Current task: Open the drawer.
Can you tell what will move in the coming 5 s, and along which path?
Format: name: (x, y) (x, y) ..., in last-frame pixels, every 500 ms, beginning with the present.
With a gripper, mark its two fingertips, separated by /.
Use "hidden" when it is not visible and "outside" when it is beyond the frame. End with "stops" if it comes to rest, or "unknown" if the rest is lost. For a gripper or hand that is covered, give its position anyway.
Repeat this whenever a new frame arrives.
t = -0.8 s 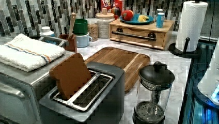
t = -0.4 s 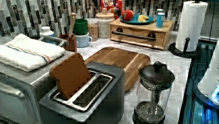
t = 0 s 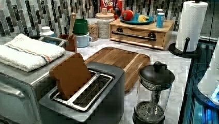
black robot gripper: (114, 10)/(124, 5) (119, 21)/(128, 16) (124, 27)/(132, 22) (126, 24)/(132, 20) (127, 27)/(133, 22) (129, 29)/(134, 25) (130, 32)/(136, 27) (128, 34)/(134, 29) (126, 38)/(132, 33) (127, 41)/(132, 36) (130, 41)/(135, 37)

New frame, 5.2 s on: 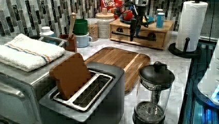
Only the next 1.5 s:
black robot gripper: (131, 41)/(137, 37) (123, 38)/(132, 33) (114, 43)/(124, 38) (109, 50)/(118, 44)

